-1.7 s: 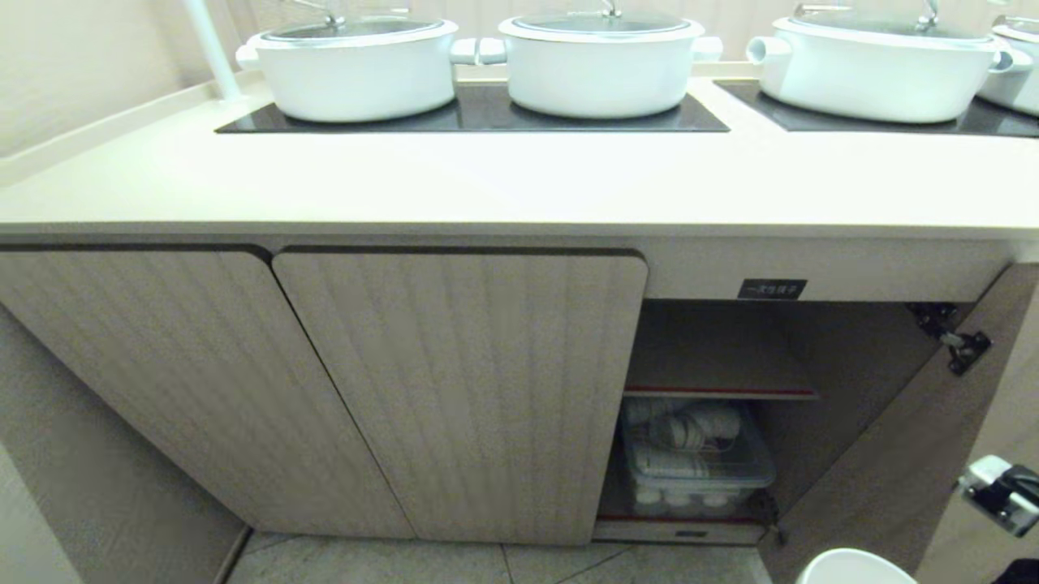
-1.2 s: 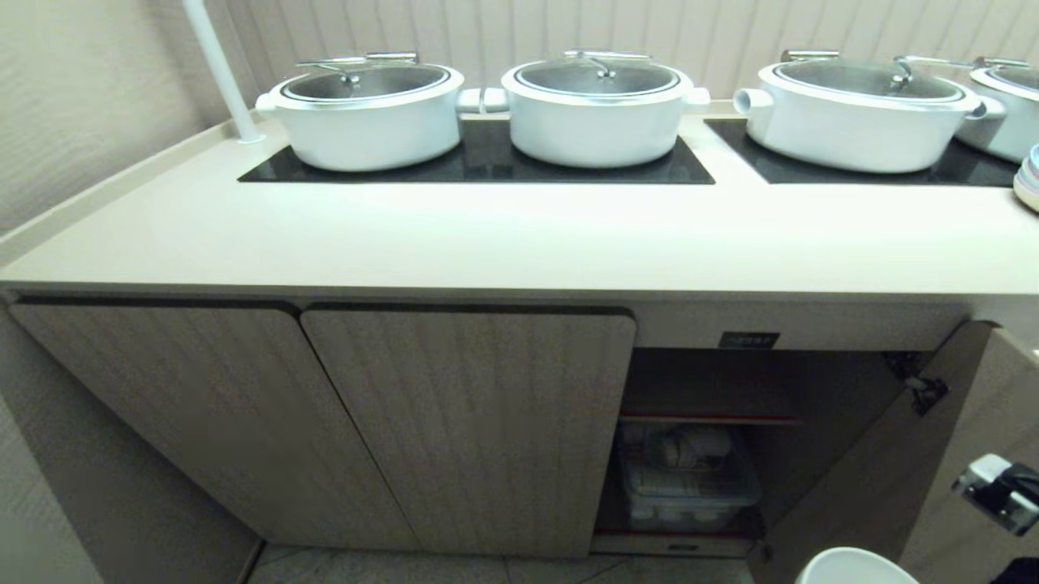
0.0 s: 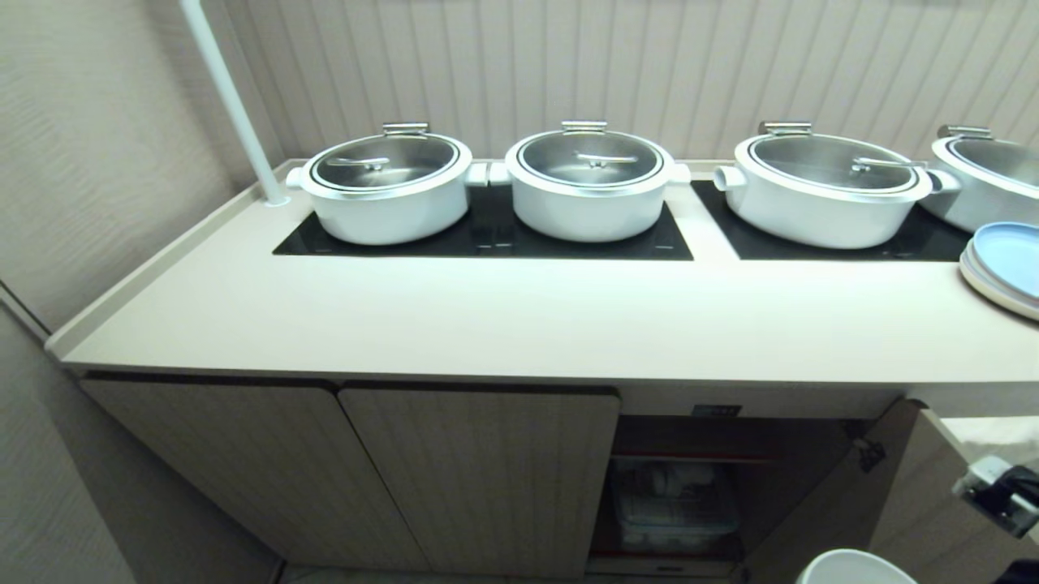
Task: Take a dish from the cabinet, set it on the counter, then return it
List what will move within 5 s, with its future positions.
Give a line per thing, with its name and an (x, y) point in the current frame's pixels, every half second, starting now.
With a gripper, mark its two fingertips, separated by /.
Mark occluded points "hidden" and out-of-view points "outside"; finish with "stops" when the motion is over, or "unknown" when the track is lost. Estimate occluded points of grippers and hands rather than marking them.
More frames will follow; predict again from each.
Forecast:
white bowl: (862, 582) (862, 582) (861, 582) (860, 582) (860, 582) (860, 582) (858, 582) (847, 560) (829, 510) (798, 455) (759, 398)
robot's right gripper: outside outside outside outside outside outside outside (891, 559)/(896, 556) (859, 495)/(864, 493) (816, 427)/(822, 427) (784, 390)/(789, 390)

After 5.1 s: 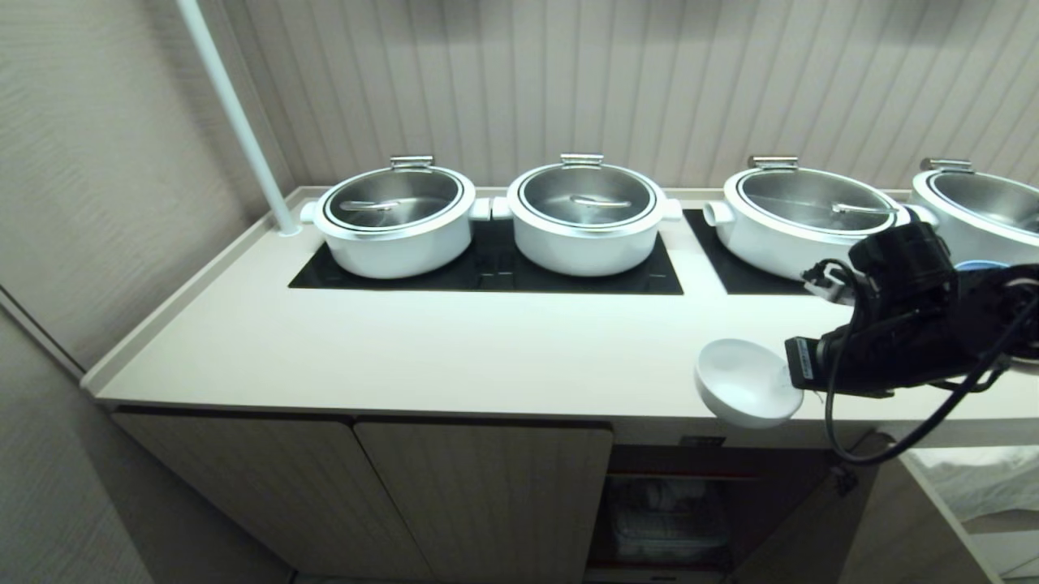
white bowl: (748, 383) (730, 360) (718, 349) stops
robot's right gripper: (777, 383)/(782, 384) (760, 363)/(765, 364) (745, 351)/(750, 353) (746, 351)/(751, 352) (748, 357)/(753, 358) (748, 359)/(753, 360) (748, 360)/(753, 362) (732, 354)/(772, 364) (725, 350)/(783, 364) (726, 349)/(792, 361) (732, 343)/(800, 348)

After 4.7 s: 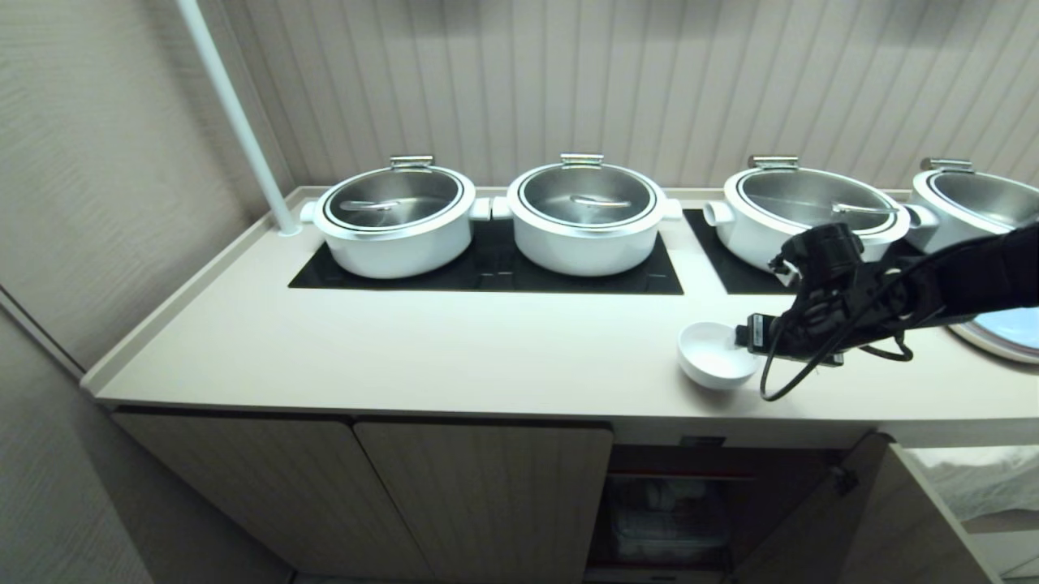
robot's right gripper: (728, 348)/(795, 357) (734, 343)/(804, 345) (752, 347)/(813, 346) (800, 352)/(803, 352) (829, 355)/(833, 355) (882, 391)/(885, 391) (907, 415)/(911, 414) (947, 510)/(951, 510) outside outside outside

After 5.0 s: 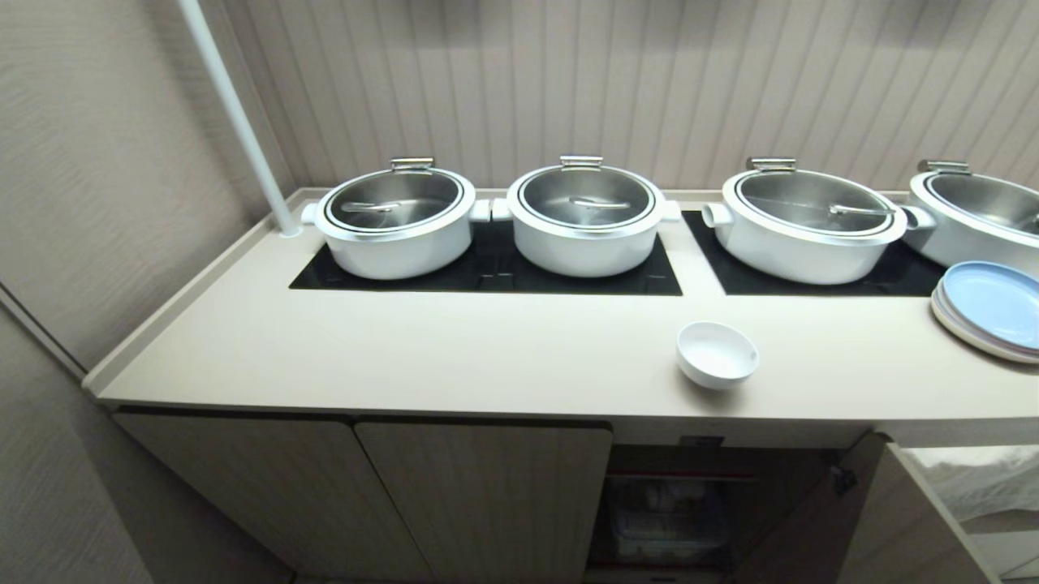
robot's right gripper: outside outside outside outside outside outside outside outside (1034, 418)/(1037, 418) (989, 389)/(993, 388) (944, 352)/(948, 352)

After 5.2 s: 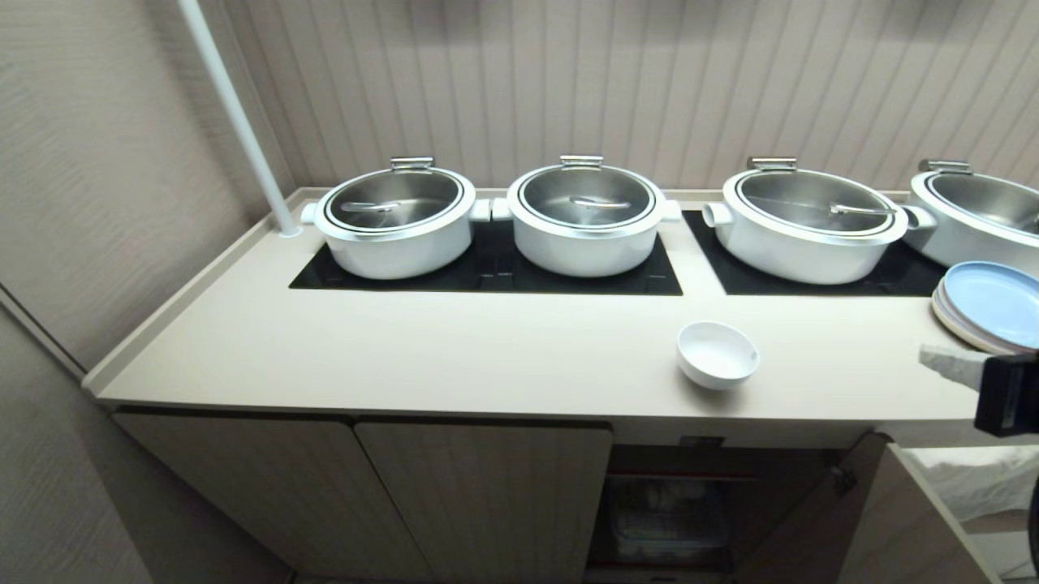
robot's right gripper: (922, 356)/(925, 356) (864, 356)/(867, 356) (799, 332)/(801, 332) (772, 339)/(775, 339) (771, 344)/(773, 344) (753, 348)/(789, 346) (743, 353)/(797, 351) (737, 365)/(798, 360) (725, 376)/(788, 373) (720, 377)/(783, 375) (733, 379)/(769, 377)

